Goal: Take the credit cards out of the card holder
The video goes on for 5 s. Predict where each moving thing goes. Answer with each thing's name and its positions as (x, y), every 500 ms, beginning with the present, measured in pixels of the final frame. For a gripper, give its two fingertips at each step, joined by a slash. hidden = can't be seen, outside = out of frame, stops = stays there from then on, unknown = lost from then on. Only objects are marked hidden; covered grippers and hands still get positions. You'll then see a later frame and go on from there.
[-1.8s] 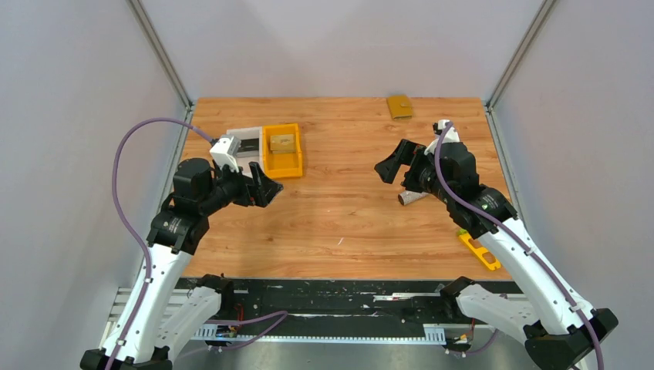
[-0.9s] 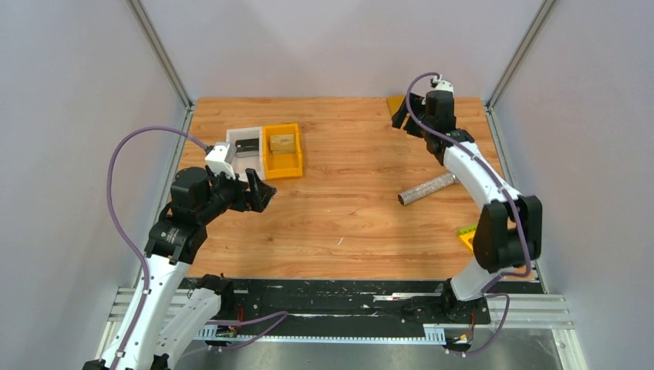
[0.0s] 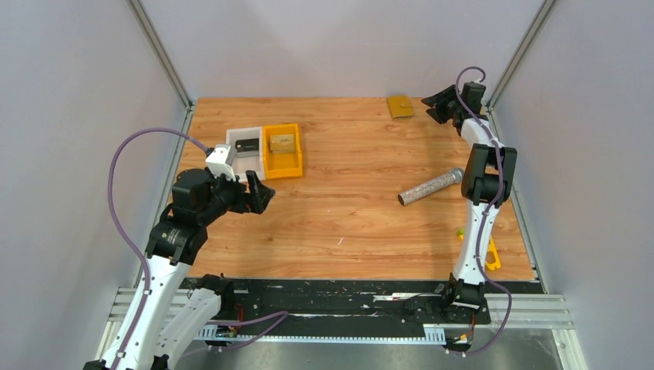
mustard yellow card holder: (400, 106) (400, 106) (400, 106) (399, 106) (395, 111) (380, 131) (364, 151) (362, 155) (363, 155) (363, 155) (354, 170)
robot's right gripper: (425, 101)/(430, 110) (421, 108)/(423, 116) (418, 109)/(419, 117) (415, 110)/(415, 116) (411, 114)/(411, 114) (397, 126)/(397, 127) (367, 170)/(368, 171) (364, 149)/(376, 155) (364, 131)/(379, 138) (359, 137)/(371, 142) (350, 151)/(356, 152)

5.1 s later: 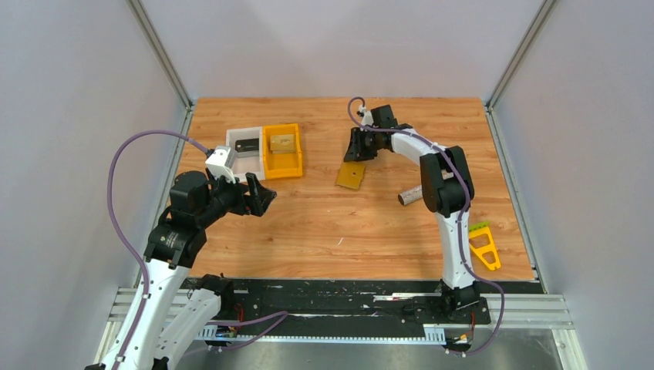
mustard yellow card holder: (350, 175) (343, 205) (341, 226) (340, 231) (340, 231) (340, 232) (339, 233) (334, 232) (329, 232) stops
robot's left gripper: (249, 187)/(275, 192) (251, 187)/(276, 192) (253, 188)/(278, 193) (253, 188)/(278, 193) (252, 187)/(277, 193) (251, 187)/(277, 192) (252, 188)/(277, 192) (263, 194)/(286, 194) (287, 214)/(308, 213) (297, 219)/(316, 218) (297, 223)/(313, 222)
robot's right gripper: (347, 160)/(353, 160) (332, 198)/(338, 197) (333, 207)/(339, 205) (335, 219)/(343, 218) (340, 227)/(348, 226) (341, 229)/(346, 228) (343, 228)/(344, 228) (342, 227)/(343, 227) (332, 215)/(333, 215) (332, 217)/(333, 216) (360, 230)/(361, 230)

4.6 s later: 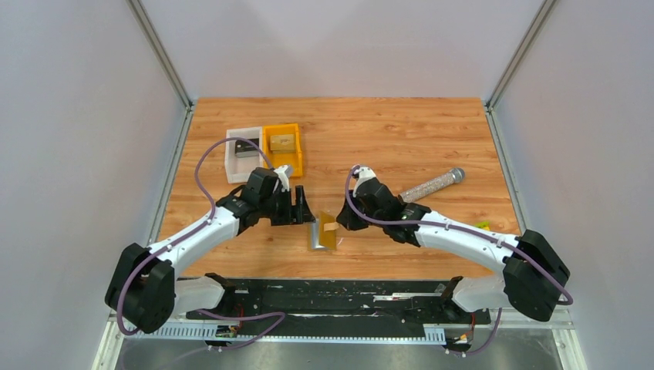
mustard yellow card holder: (324, 233) (327, 233) (330, 234) (331, 234) (335, 235) (339, 236) (342, 237) (345, 237) (349, 239) stops
gold credit card: hidden hidden hidden (322, 234) (326, 235) (330, 237) (332, 237) (334, 237) (337, 239) stops
robot's left gripper: (297, 221)/(315, 220) (300, 225)/(315, 223) (310, 224)/(324, 223) (322, 229)/(334, 229) (333, 227)/(344, 227) (348, 238)/(358, 239) (352, 235)/(362, 238) (357, 244)/(367, 248) (358, 247)/(368, 252) (347, 238)/(359, 243) (337, 238)/(341, 239)
robot's right gripper: (339, 218)/(340, 218) (361, 230)/(362, 230) (362, 232)/(363, 232) (362, 232)/(363, 232) (359, 227)/(370, 227) (363, 221)/(373, 221) (364, 214)/(374, 215) (364, 206)/(367, 206) (351, 220)/(353, 220) (358, 231)/(360, 232) (359, 230)/(361, 231)

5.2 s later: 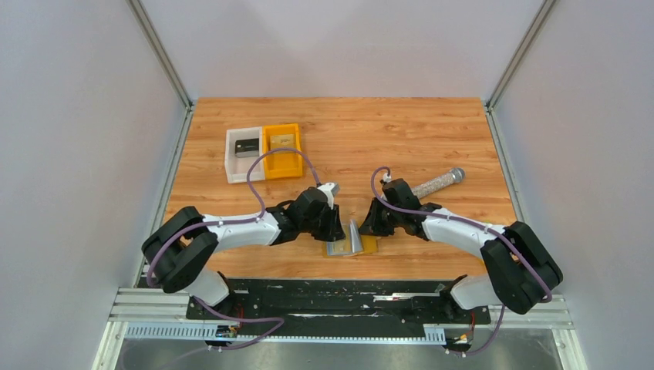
robot's left gripper: (341, 236)/(345, 236) (359, 227)/(363, 228) (358, 220)/(362, 220) (341, 218)/(345, 219) (330, 234)/(333, 234) (334, 235)/(335, 235) (332, 236)/(333, 236) (332, 236)/(333, 237) (335, 236)/(336, 236) stops

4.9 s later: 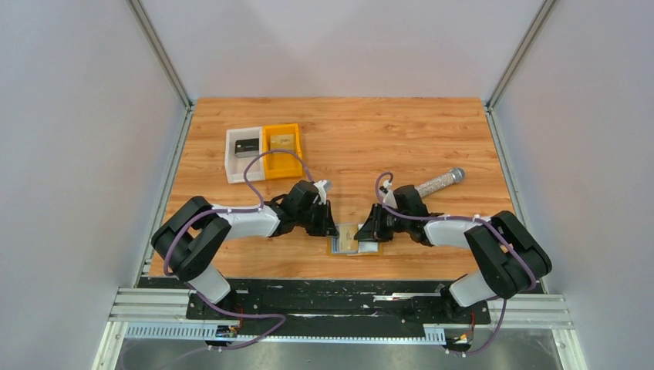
gold credit card: (348, 238) (349, 237) (355, 236) (361, 235) (362, 231) (358, 223) (355, 220) (351, 223) (348, 228) (348, 231) (337, 198)
robot's left gripper: (338, 234)/(338, 234) (338, 234)/(338, 234) (338, 234)/(338, 234) (337, 235)/(340, 235) (334, 238)/(341, 237) (340, 232)/(350, 231) (347, 229)/(355, 227) (349, 223)/(349, 223) (344, 232)/(344, 232) (345, 235)/(345, 235) (308, 204)/(324, 205)
robot's right gripper: (354, 236)/(356, 237) (358, 235)/(359, 235) (363, 234)/(363, 234) (369, 232)/(370, 232) (370, 231)/(370, 231) (366, 220)/(366, 220) (362, 218)/(362, 219) (362, 215)/(366, 217) (358, 208)/(360, 208) (354, 218)/(355, 217) (348, 196)/(349, 196)

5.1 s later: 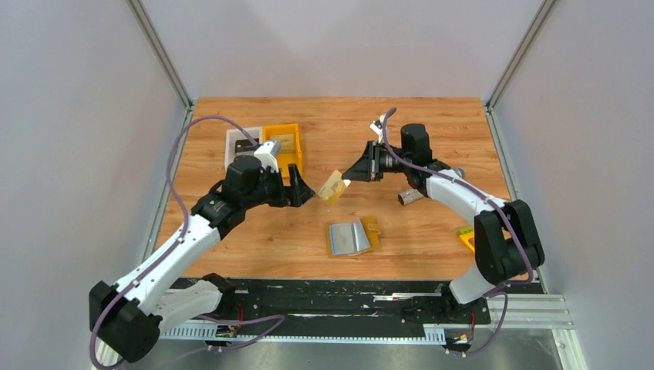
gold credit card: (333, 187) (302, 158) (283, 138) (283, 135) (283, 137) (283, 138) (285, 138) (284, 142) (283, 143) hidden hidden
robot's left gripper: (291, 192)/(314, 192) (244, 193)/(274, 192) (230, 199)/(261, 198) (232, 199)/(262, 199) (231, 199)/(262, 199) (231, 199)/(262, 199) (232, 199)/(263, 199) (239, 201)/(269, 202) (260, 202)/(283, 202) (280, 164)/(280, 164) (285, 155)/(285, 155)
robot's right gripper: (343, 175)/(343, 175) (310, 140)/(310, 140) (293, 127)/(294, 128) (293, 129)/(294, 130) (294, 131)/(295, 131) (291, 129)/(294, 131) (292, 127)/(296, 131) (317, 103)/(324, 108) (329, 145)/(336, 148) (351, 178)/(358, 180) (352, 177)/(359, 178)

